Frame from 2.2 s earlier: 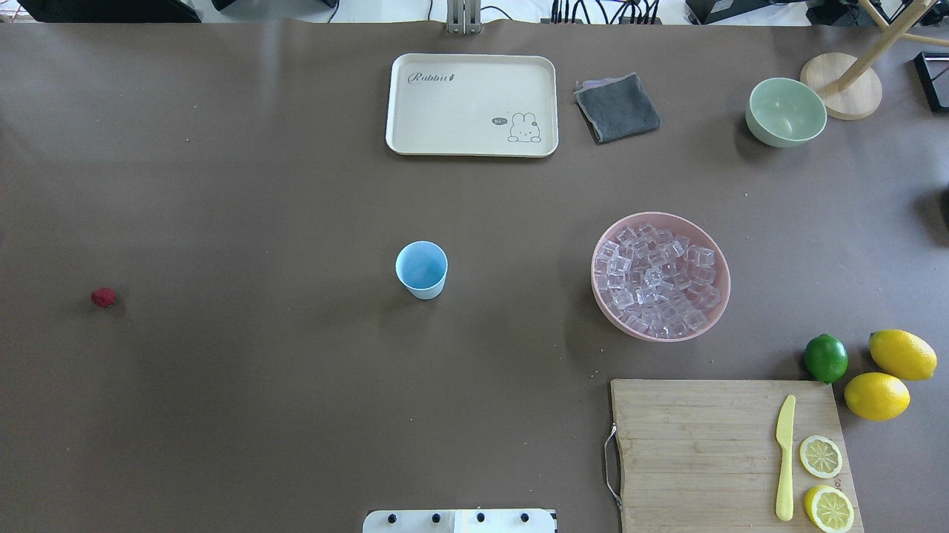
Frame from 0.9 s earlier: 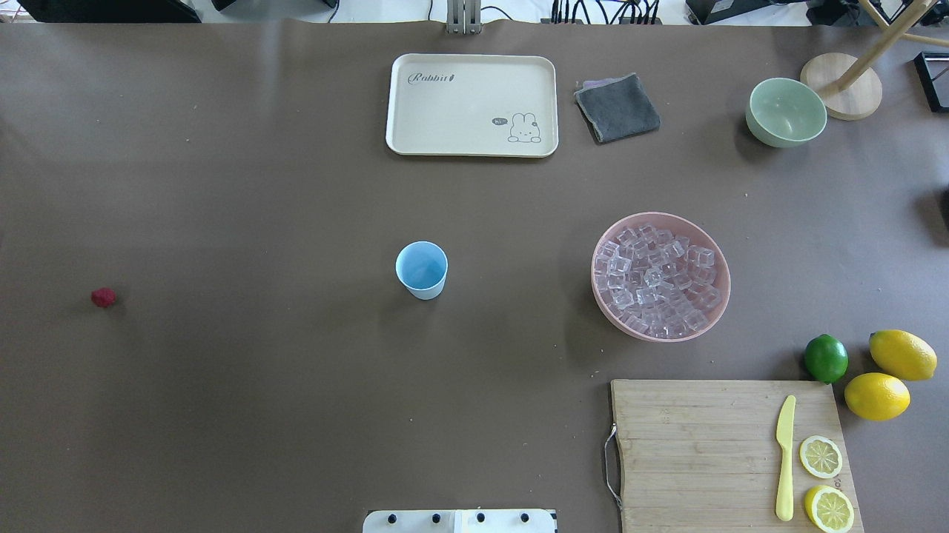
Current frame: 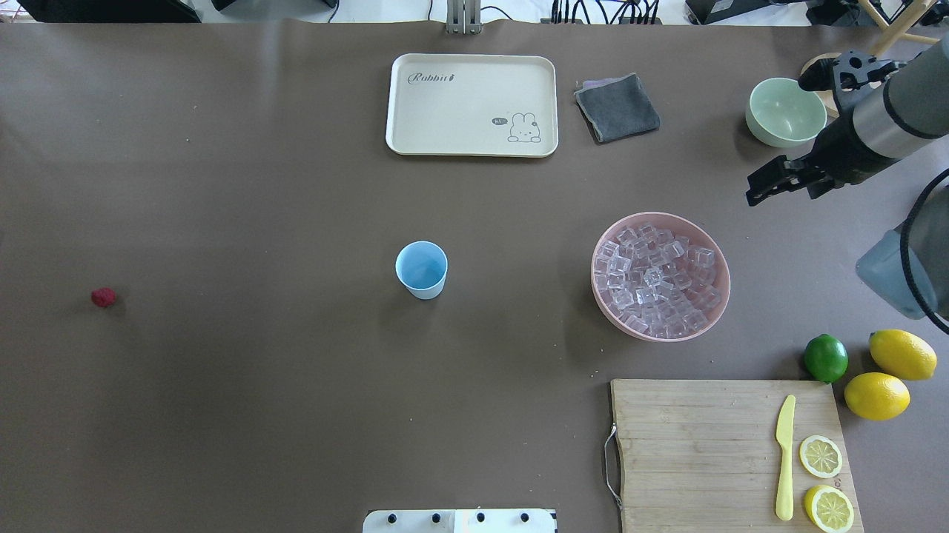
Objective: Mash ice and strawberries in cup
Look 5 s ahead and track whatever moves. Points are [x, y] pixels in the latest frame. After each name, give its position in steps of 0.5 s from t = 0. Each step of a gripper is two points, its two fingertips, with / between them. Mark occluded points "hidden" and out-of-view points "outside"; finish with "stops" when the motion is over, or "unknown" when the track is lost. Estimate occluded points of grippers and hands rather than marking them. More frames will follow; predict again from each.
clear ice cube: [638, 299] [638, 299] [638, 299] [638, 299] [638, 299] [636, 303] [638, 303] [640, 300] [619, 284] [588, 263] [557, 241]
robot's right gripper: [707, 208]/[762, 201] [624, 228]/[681, 216] [625, 261]/[680, 249] [633, 279]/[662, 273] [636, 293]/[664, 288] [632, 304]/[659, 298] [634, 304]/[658, 299] [641, 296]/[659, 293] [639, 289]/[655, 286] [617, 266]/[633, 263] [547, 242]/[564, 240]

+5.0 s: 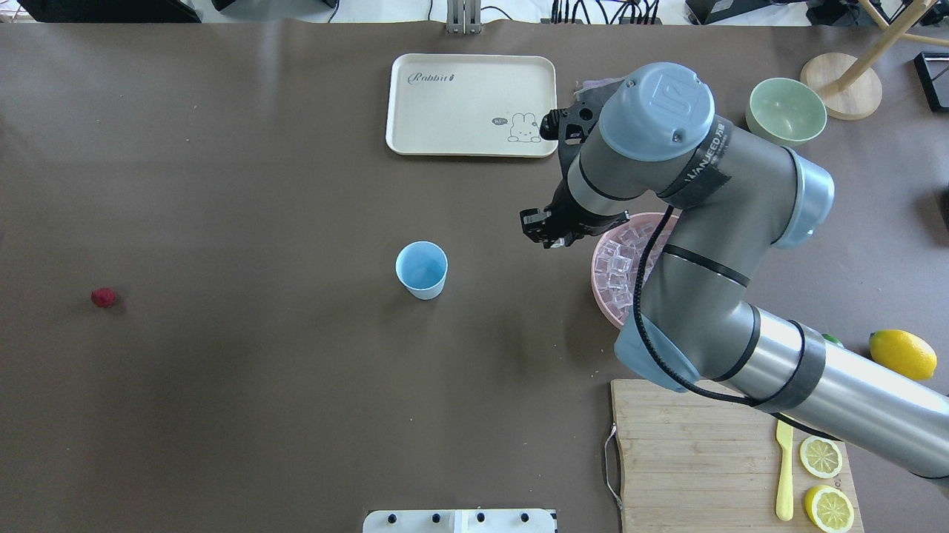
clear ice cube: [558, 241] [479, 237] hidden hidden hidden [421, 274] stops
robot's right gripper: [548, 242]/[564, 240] [452, 243]/[469, 243] [411, 260]/[428, 260] [413, 265]/[429, 264] [400, 265]/[434, 264] [457, 257]/[513, 252] [561, 254]/[616, 249] [613, 265]/[669, 263] [623, 272]/[678, 270] [625, 278]/[680, 275] [626, 300]/[676, 297]

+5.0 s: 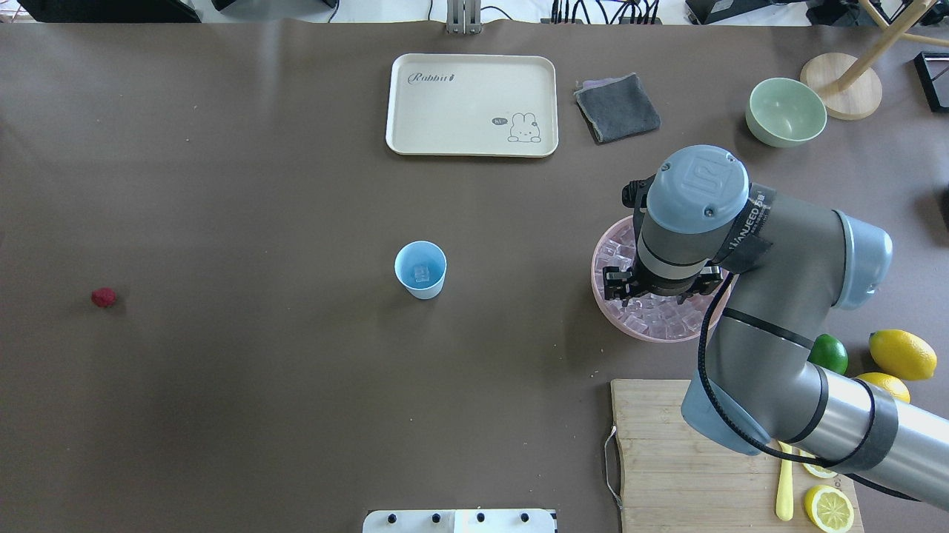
robot's right gripper: [626, 300]/[676, 297] [623, 311]/[671, 311] [623, 318]/[662, 319] [626, 320]/[660, 321] [629, 320]/[662, 320] [635, 314]/[668, 313] [633, 315]/[666, 314] [635, 311]/[668, 308] stops

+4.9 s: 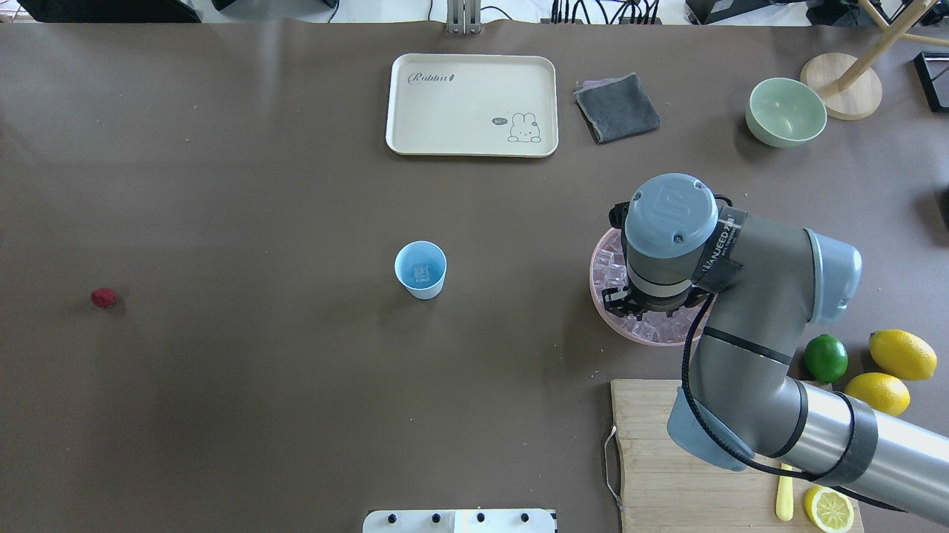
clear ice cube: [649, 318] [649, 318] [649, 318] [649, 318] [649, 318] [645, 309] [634, 287] [556, 259] [467, 235] [419, 234] [415, 249]
robot's right gripper: [640, 314]/[666, 310] [643, 306]/[669, 302] [642, 311]/[668, 307] [646, 314]/[671, 310] [648, 316]/[671, 313] [651, 314]/[669, 311] [635, 286]/[653, 284] [542, 253]/[560, 252] [458, 227]/[475, 229] [413, 229]/[430, 232] [408, 241]/[427, 244]

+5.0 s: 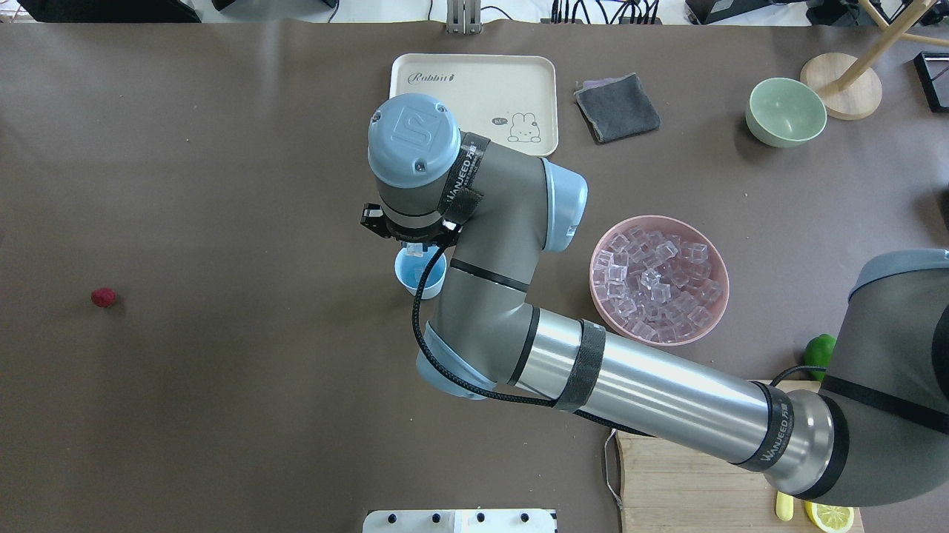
clear ice cube: [415, 249] [426, 271] stops
robot's right gripper: [408, 241]/[427, 244] [435, 228]/[484, 233] [562, 253]/[622, 253] [618, 279]/[676, 279] [614, 304]/[668, 306] [608, 324]/[655, 325] [611, 328]/[657, 328] [613, 328]/[656, 329] [626, 325]/[645, 325] [623, 320]/[638, 320] [615, 313]/[648, 313]

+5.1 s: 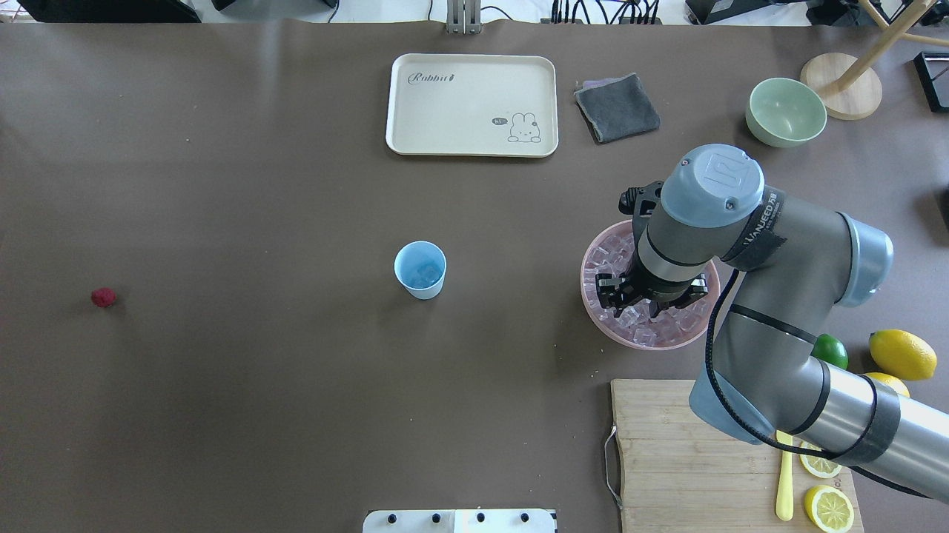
clear ice cube: [644, 333] [644, 333] [644, 333] [645, 334] [645, 335] [646, 335] [646, 336] [647, 331] [648, 325] [622, 300] [556, 265]
robot's right gripper: [616, 311]/[650, 311] [621, 314]/[652, 314] [626, 320]/[657, 320] [631, 326]/[657, 325] [633, 329]/[654, 329] [629, 332]/[654, 331] [629, 333]/[657, 332] [634, 335]/[656, 334] [638, 323]/[655, 323] [617, 297]/[635, 297] [546, 259]/[564, 260]

